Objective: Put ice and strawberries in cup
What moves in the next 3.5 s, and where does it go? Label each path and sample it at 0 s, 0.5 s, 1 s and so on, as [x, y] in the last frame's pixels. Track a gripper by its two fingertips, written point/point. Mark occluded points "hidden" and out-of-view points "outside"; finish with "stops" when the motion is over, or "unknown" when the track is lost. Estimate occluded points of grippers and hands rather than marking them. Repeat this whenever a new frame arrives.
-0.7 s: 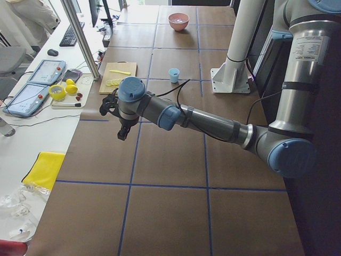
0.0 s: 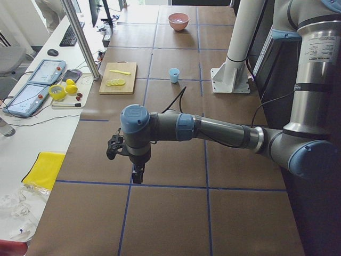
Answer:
robot's left gripper: [141, 180]/[145, 163] [154, 196]/[157, 176] [157, 195]/[158, 175] [158, 198]/[161, 178] [160, 200]/[165, 180] [167, 203]/[171, 183] [171, 196]/[173, 176] [171, 192]/[173, 172]
robot's right gripper: outside outside outside outside [175, 1]/outside [174, 0]/outside stops

